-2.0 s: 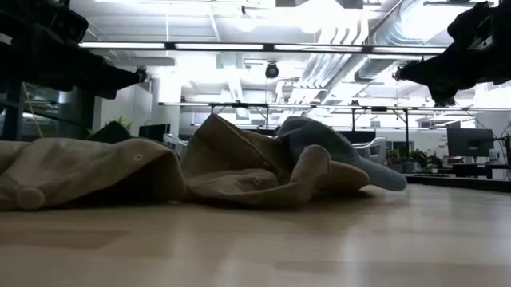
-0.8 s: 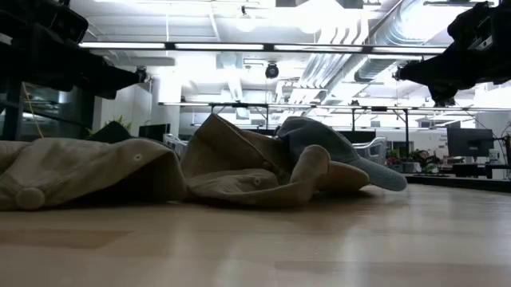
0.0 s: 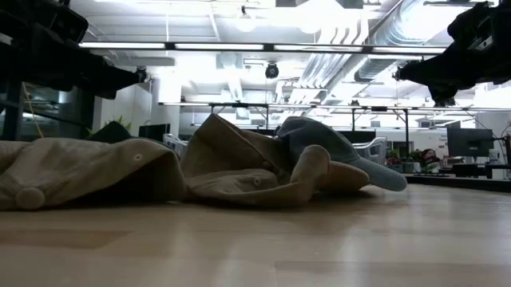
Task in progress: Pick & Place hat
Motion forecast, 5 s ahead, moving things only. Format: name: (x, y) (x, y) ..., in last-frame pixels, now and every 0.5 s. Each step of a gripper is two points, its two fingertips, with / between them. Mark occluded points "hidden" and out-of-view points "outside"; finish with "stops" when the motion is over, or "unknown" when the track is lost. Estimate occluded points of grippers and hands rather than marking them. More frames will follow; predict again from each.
beige baseball cap: (84, 174) (84, 174) (84, 174) (84, 174) (84, 174) (84, 174) (84, 174) (84, 174) (86, 174) (99, 174) (100, 171)
crumpled khaki baseball cap: (249, 167) (249, 167) (249, 167) (249, 167) (249, 167) (249, 167) (249, 167) (249, 167) (250, 167) (262, 166) (265, 166)
robot's left gripper: (133, 81)/(103, 67) (133, 81)/(104, 67) (140, 73)/(120, 49) (137, 83)/(132, 46) (105, 98)/(99, 56) (65, 97)/(65, 58) (67, 138)/(76, 110) (80, 157)/(88, 142) (86, 171)/(93, 155) (88, 167)/(93, 138) (80, 154)/(83, 140)

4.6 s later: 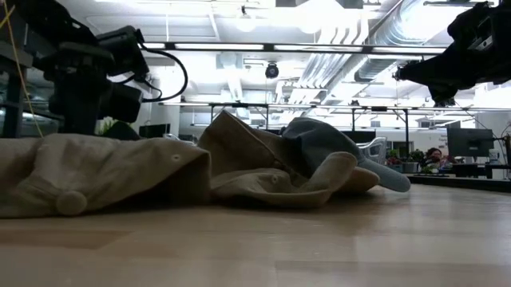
beige baseball cap: (102, 175) (100, 171) (98, 167) (80, 140) (94, 111) (136, 84) (159, 89) (184, 63) (192, 66) (190, 70) (177, 71)
robot's left gripper: (86, 165)/(92, 134) (79, 148)/(79, 140) (78, 112)/(78, 112) (57, 53)/(57, 53) (79, 22)/(79, 22) (102, 7)/(102, 7) (117, 15)/(117, 15) outside (138, 5)/(138, 5) (146, 2)/(146, 2) outside
robot's right gripper: (401, 74)/(401, 74) (401, 74)/(401, 74) (401, 74)/(401, 74) (401, 74)/(401, 74) (401, 74)/(401, 74) (401, 74)/(401, 74) (401, 74)/(401, 74) (401, 74)/(401, 74) (398, 63)/(398, 63) (372, 50)/(372, 51) (287, 18)/(288, 31)

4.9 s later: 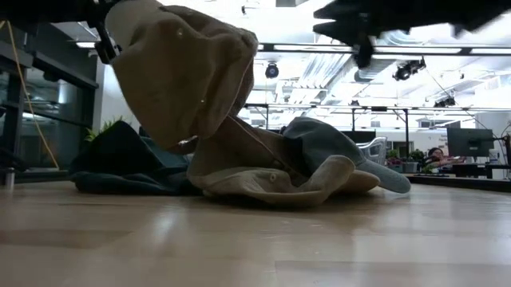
beige baseball cap: (182, 70) (159, 75) (136, 79) (113, 84) (109, 78) (104, 72) (99, 63) (97, 66) (106, 83) (147, 67) (215, 64)
robot's right gripper: (307, 17)/(307, 28) outside/(233, 23) outside/(195, 15) outside/(186, 28) outside/(188, 25) outside/(174, 21) outside/(164, 6) outside outside outside outside

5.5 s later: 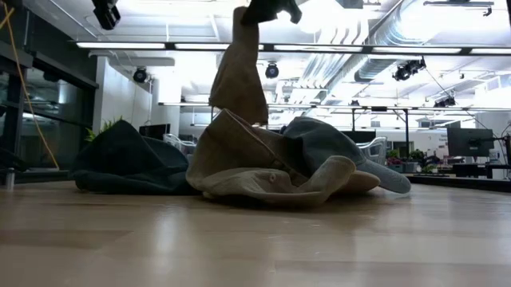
beige baseball cap: (238, 80) (240, 94) (240, 94) (249, 90) (249, 94) (246, 95) (248, 91) (253, 84) (240, 97) (229, 94) (226, 92)
robot's left gripper: outside (153, 51)/(159, 31) (179, 43)/(187, 33) (192, 28)/(200, 11) (209, 43)/(218, 27) (213, 56)/(225, 41) (217, 59)/(221, 54) (216, 59)/(216, 59) (207, 64)/(207, 64) (197, 59)/(197, 59) (199, 57)/(199, 57)
robot's right gripper: (241, 22)/(242, 22) (230, 38)/(230, 38) (229, 39)/(230, 39) (235, 43)/(235, 43) (233, 48)/(233, 48) (228, 51)/(229, 51) (227, 50)/(227, 50) (225, 50)/(227, 50) (228, 44)/(233, 43) (263, 52)/(263, 52) (271, 97)/(271, 97)

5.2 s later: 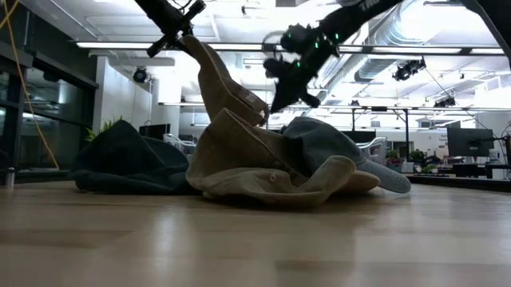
beige baseball cap: (226, 91) (228, 82) (230, 73) (241, 59) (251, 58) (246, 63) (237, 69) (231, 74) (229, 77) (224, 86) (221, 100)
robot's left gripper: (200, 57)/(200, 57) (202, 55)/(202, 55) (207, 50)/(207, 50) (220, 37)/(220, 37) (235, 36)/(235, 36) (228, 37)/(228, 37) (219, 45)/(219, 45) (213, 51)/(213, 51) (211, 52)/(211, 52) (205, 57)/(205, 57) (197, 66)/(197, 66)
robot's right gripper: (270, 112)/(270, 112) (257, 113)/(257, 114) (237, 80)/(237, 80) (234, 75)/(234, 75) (231, 74)/(231, 74) (229, 69)/(232, 75) (230, 68)/(237, 83) (237, 77)/(243, 90) (240, 81)/(242, 86) (247, 92)/(247, 93) (272, 120)/(272, 120)

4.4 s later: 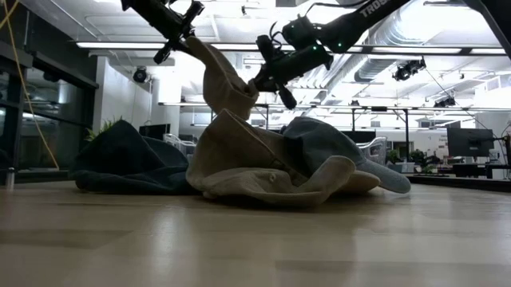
beige baseball cap: (224, 84) (221, 97) (218, 110) (223, 121) (232, 131) (239, 134) (235, 136) (232, 137) (239, 137) stops
robot's left gripper: (205, 57)/(205, 57) (197, 65)/(197, 65) (200, 84)/(200, 84) (203, 112)/(203, 112) (220, 116)/(220, 116) (224, 117)/(224, 117) (216, 123)/(216, 123) (206, 125)/(206, 125) (226, 128)/(226, 128) (229, 127)/(229, 127) (234, 116)/(246, 106)
robot's right gripper: (244, 89)/(244, 90) (269, 117)/(269, 117) (288, 115)/(288, 115) (305, 78)/(305, 78) (307, 71)/(307, 71) stops

